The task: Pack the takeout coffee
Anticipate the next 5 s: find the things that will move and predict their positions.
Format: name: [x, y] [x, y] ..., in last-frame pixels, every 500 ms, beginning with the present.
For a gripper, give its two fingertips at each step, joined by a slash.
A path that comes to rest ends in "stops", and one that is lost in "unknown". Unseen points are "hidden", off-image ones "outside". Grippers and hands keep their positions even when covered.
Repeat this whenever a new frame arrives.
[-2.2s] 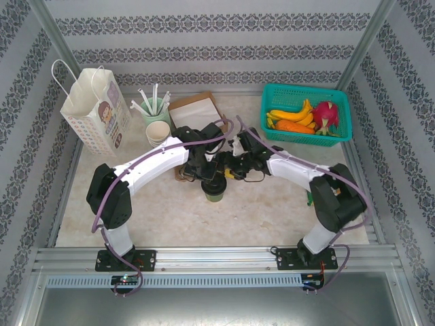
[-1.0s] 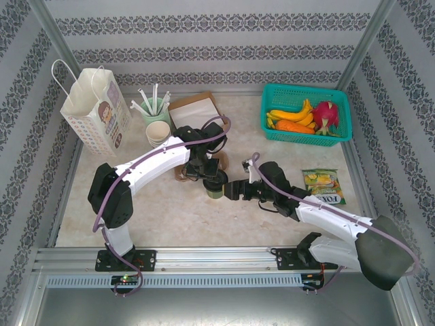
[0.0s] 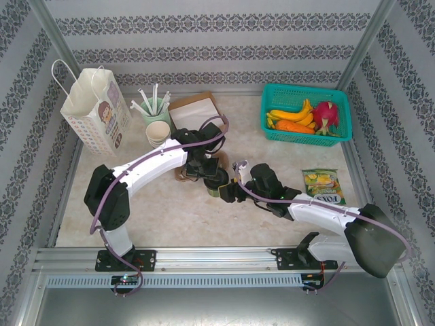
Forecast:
green coffee cup with black lid: [216, 183] [216, 181] [220, 179] [220, 179] [220, 179] [220, 178] [221, 177] [223, 178] stops
robot's left gripper: [208, 178]/[208, 178] [208, 176]/[208, 176] [214, 174]/[214, 174] [212, 174]/[212, 174] [213, 173]/[213, 173] [213, 175]/[213, 176] [214, 170]/[214, 170] [216, 171]/[216, 171] [217, 171]/[218, 172] [216, 172]/[219, 172] [206, 163]/[217, 165]
robot's right gripper: [220, 188]/[232, 181] [214, 188]/[227, 181] [226, 182]/[240, 179] [229, 174]/[239, 176] [231, 175]/[238, 178] [231, 175]/[234, 176] [233, 172]/[238, 175] [231, 164]/[241, 168] [226, 170]/[238, 175] stops

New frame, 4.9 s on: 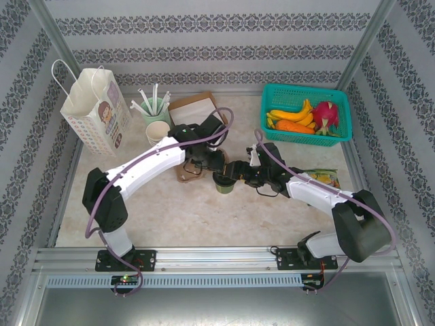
green coffee cup with black lid: [224, 180] [224, 180] [225, 179] [225, 178] [226, 177] [243, 160] [243, 130] [240, 125] [237, 120] [236, 118] [237, 117]
robot's left gripper: [212, 165]/[219, 167] [179, 167]/[204, 166] [181, 178]/[206, 176] [182, 180]/[207, 177] [184, 179]/[207, 176] [182, 172]/[206, 168] [173, 173]/[197, 166] [172, 175]/[195, 167] stops
robot's right gripper: [225, 172]/[238, 178] [219, 169]/[237, 172] [216, 175]/[236, 175] [217, 175]/[236, 174] [219, 174]/[236, 173] [235, 157]/[252, 158] [234, 127]/[251, 129] [235, 114]/[250, 119] [233, 112]/[247, 119] [231, 108]/[247, 116] [232, 106]/[252, 115]

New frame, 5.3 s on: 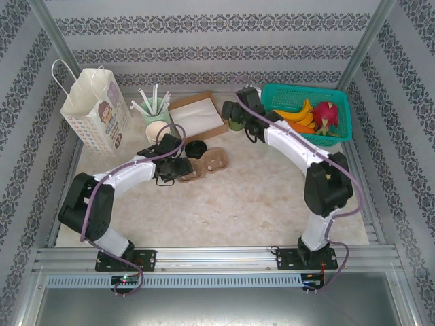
brown cardboard cup carrier: [203, 165] [206, 167] [214, 167] [227, 165] [241, 162] [260, 161] [275, 161] stops
robot's left gripper: [175, 175]/[188, 170] [179, 174]/[182, 173] [183, 172]/[186, 172] [187, 173]/[194, 172] [181, 164]/[201, 161] [163, 158]/[185, 152] [143, 146]/[165, 135] [133, 150]/[154, 138] [83, 127]/[105, 108] [66, 123]/[78, 101] [77, 123]/[82, 114]
robot's right gripper: [229, 109]/[252, 114] [221, 137]/[243, 139] [206, 159]/[225, 162] [213, 164]/[234, 169] [233, 163]/[254, 167] [257, 158]/[279, 164] [273, 158]/[295, 166] [264, 142]/[286, 151] [250, 132]/[271, 140] [251, 132]/[272, 140] [259, 135]/[281, 143]

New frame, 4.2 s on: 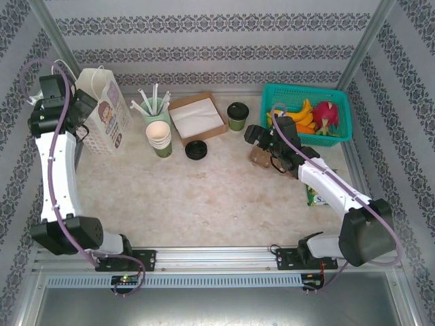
white printed paper bag: [97, 112] [97, 112] [98, 116] [100, 133] [104, 153] [120, 169] [150, 174] [177, 177] [199, 168] [201, 163] [205, 163]
robot's left gripper: [67, 127]/[85, 104] [70, 125]/[80, 106] [79, 120]/[80, 118] [78, 134]/[78, 134] [74, 153]/[74, 153] [104, 168]/[104, 168] [114, 156]/[114, 156] [157, 156]/[157, 156] [165, 151]/[165, 151] [169, 153]/[173, 150] [180, 162]/[196, 155]
robot's right gripper: [250, 132]/[271, 140] [255, 133]/[276, 141] [263, 136]/[285, 144] [266, 137]/[287, 145] [260, 136]/[281, 145] [261, 141]/[282, 149] [262, 145]/[283, 154] [257, 145]/[278, 153] [236, 152]/[253, 155] [232, 148]/[240, 148] [228, 134]/[232, 133]

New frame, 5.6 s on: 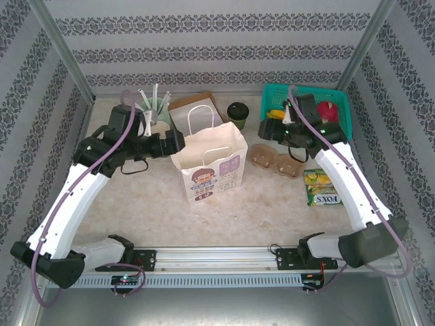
brown cardboard cup carrier: [276, 161] [276, 161] [276, 161] [276, 160] [279, 152] [283, 132] [279, 113] [224, 105] [212, 119] [215, 131] [217, 139]
robot's left gripper: [159, 148]/[183, 142] [130, 146]/[156, 136] [128, 146]/[153, 136] [129, 146]/[155, 137] [131, 140]/[157, 133] [165, 114]/[184, 121] [187, 101]/[198, 111] [195, 104]/[195, 104] [195, 104]/[195, 104] stops
robot's right gripper: [263, 131]/[281, 135] [275, 157]/[288, 162] [274, 162]/[282, 165] [274, 162]/[278, 163] [278, 156]/[278, 156] [284, 134]/[285, 134] [278, 111]/[278, 111] [233, 107]/[233, 107] [213, 120]/[214, 121] [216, 132]/[217, 132] [221, 142]/[222, 142]

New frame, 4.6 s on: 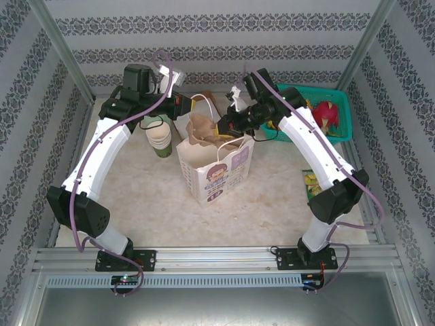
brown cardboard cup carrier: [216, 133] [217, 140] [217, 147] [217, 152] [217, 155] [216, 160] [216, 160] [216, 160] [216, 163] hidden hidden
white printed paper bag: [215, 164] [217, 160] [218, 157] [220, 154] [220, 153] [218, 157] stops
robot's left gripper: [195, 103]/[195, 103] [194, 99]/[195, 100] [196, 93]/[196, 93] [200, 92]/[200, 92] [202, 88]/[202, 88] [201, 93]/[202, 93] [181, 119]/[196, 136] [212, 139]/[219, 169] [231, 159]/[231, 164] [229, 149]/[230, 175] [218, 136]/[224, 160]
robot's right gripper: [217, 134]/[218, 134] [221, 144]/[222, 144] [224, 149]/[224, 149] [223, 156]/[223, 156] [222, 159]/[222, 159] [221, 161]/[221, 161] stops

